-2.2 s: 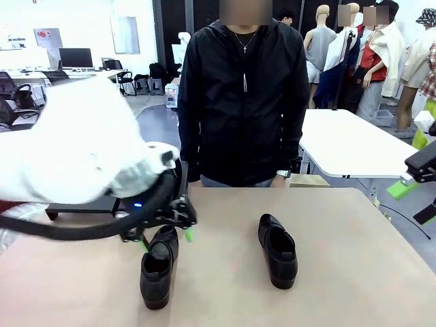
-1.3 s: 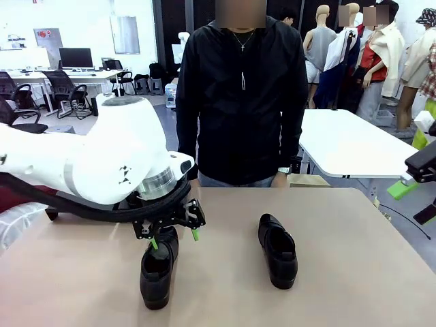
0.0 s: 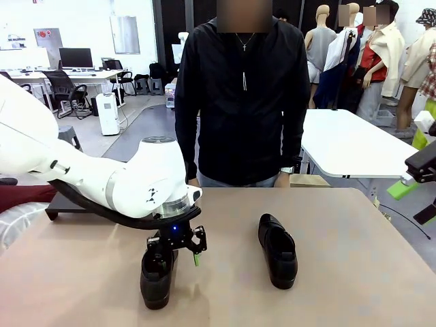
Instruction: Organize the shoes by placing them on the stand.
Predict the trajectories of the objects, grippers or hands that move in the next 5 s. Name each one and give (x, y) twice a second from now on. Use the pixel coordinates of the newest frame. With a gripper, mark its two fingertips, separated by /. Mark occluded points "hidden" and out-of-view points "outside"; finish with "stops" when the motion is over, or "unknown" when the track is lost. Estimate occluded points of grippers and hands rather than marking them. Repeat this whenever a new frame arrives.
black leather shoe: (159, 268) (163, 268) (166, 268) (150, 261) (110, 248) (104, 247) (34, 193) (41, 171) (46, 172) (64, 168) (72, 170)
robot's left gripper: (196, 262)/(167, 269) (187, 267)/(173, 270) (180, 268)/(179, 269) (173, 259)/(171, 259) (126, 246)/(124, 246) (123, 248)/(121, 248) (40, 190)/(38, 190) (54, 172)/(52, 172) (54, 175)/(53, 175) (73, 171)/(71, 171) (81, 172)/(79, 172)

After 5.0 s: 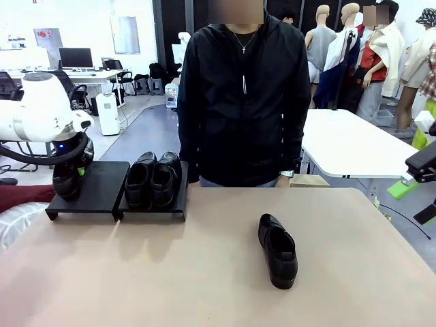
robot's left gripper: (81, 172)/(79, 172) (87, 171)/(75, 170) (93, 167)/(69, 165) (65, 172)/(41, 167) (33, 191)/(27, 195) (41, 185)/(35, 201) (40, 191)/(36, 203) stops
robot's right gripper: (418, 223)/(392, 196) (418, 223)/(392, 196) (417, 223)/(392, 197) (417, 223)/(392, 197) (417, 223)/(392, 197) (418, 223)/(392, 197) (418, 223)/(392, 197) (418, 223)/(392, 197) (415, 223)/(389, 198) (331, 230)/(291, 228) (302, 236)/(265, 235)

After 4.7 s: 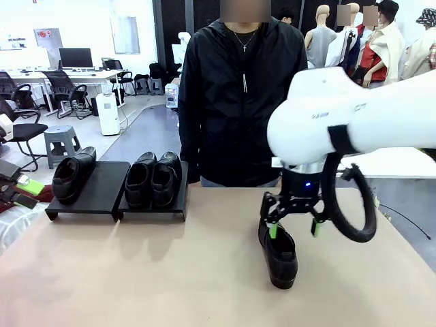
black leather shoe: (278, 251) (278, 251) (278, 251) (278, 251) (279, 248) (284, 243) (305, 246) (272, 259) (196, 266) (178, 264) (176, 267)
robot's right gripper: (313, 236)/(274, 236) (301, 237)/(264, 236) (284, 249)/(251, 245) (275, 249)/(250, 245) (270, 248)/(261, 247) (274, 237)/(272, 237) (292, 238)/(290, 237) (265, 251)/(262, 251) (181, 260)/(179, 260) (166, 257)/(164, 257) (171, 259)/(156, 255)

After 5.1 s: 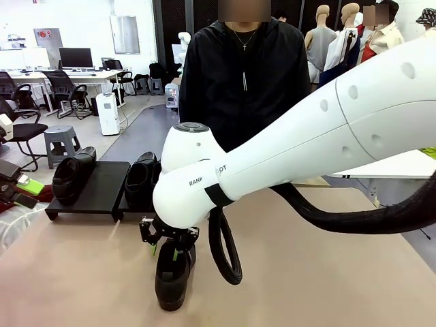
robot's left gripper: (39, 191)/(35, 203) (39, 191)/(35, 203) (39, 191)/(34, 203) (38, 191)/(34, 203) (38, 191)/(34, 203) (38, 191)/(34, 203) (38, 191)/(34, 203) (38, 191)/(34, 203) (87, 196)/(69, 212) (182, 245)/(151, 255) (175, 241)/(144, 249)
robot's right gripper: (172, 258)/(154, 254) (205, 240)/(165, 236) (329, 241)/(295, 237) (398, 229)/(369, 218) (399, 194)/(372, 182) (401, 199)/(374, 187) stops

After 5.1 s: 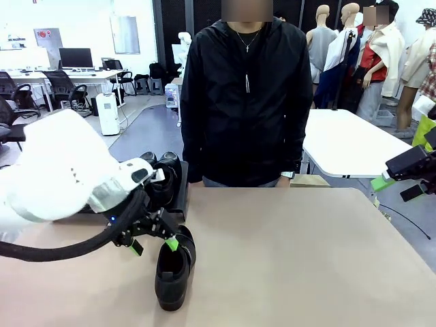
black leather shoe: (175, 268) (175, 268) (175, 268) (175, 268) (176, 268) (170, 262) (154, 249) (155, 252) (78, 163) (95, 163) (101, 166)
robot's left gripper: (174, 247)/(143, 251) (172, 265)/(138, 262) (175, 267)/(143, 264) (170, 266)/(153, 265) (162, 265)/(161, 264) (160, 259)/(159, 258) (140, 251)/(138, 250) (138, 243)/(137, 242) (64, 168)/(62, 168) (81, 165)/(80, 165) (89, 165)/(88, 165)

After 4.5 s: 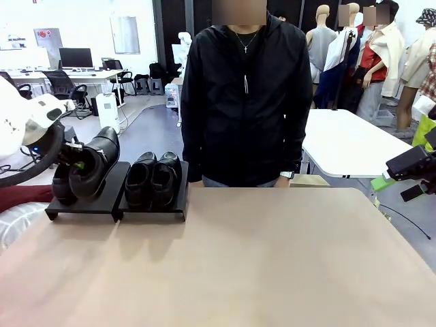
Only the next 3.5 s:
black leather shoe: (95, 163) (101, 166) (107, 168) (107, 175) stops
robot's left gripper: (81, 165)/(80, 165) (89, 165)/(88, 165) (96, 168)/(94, 168) (98, 170)/(89, 170) (100, 164)/(78, 164) (81, 185)/(62, 179) (29, 215)/(36, 207) (43, 213)/(43, 203)

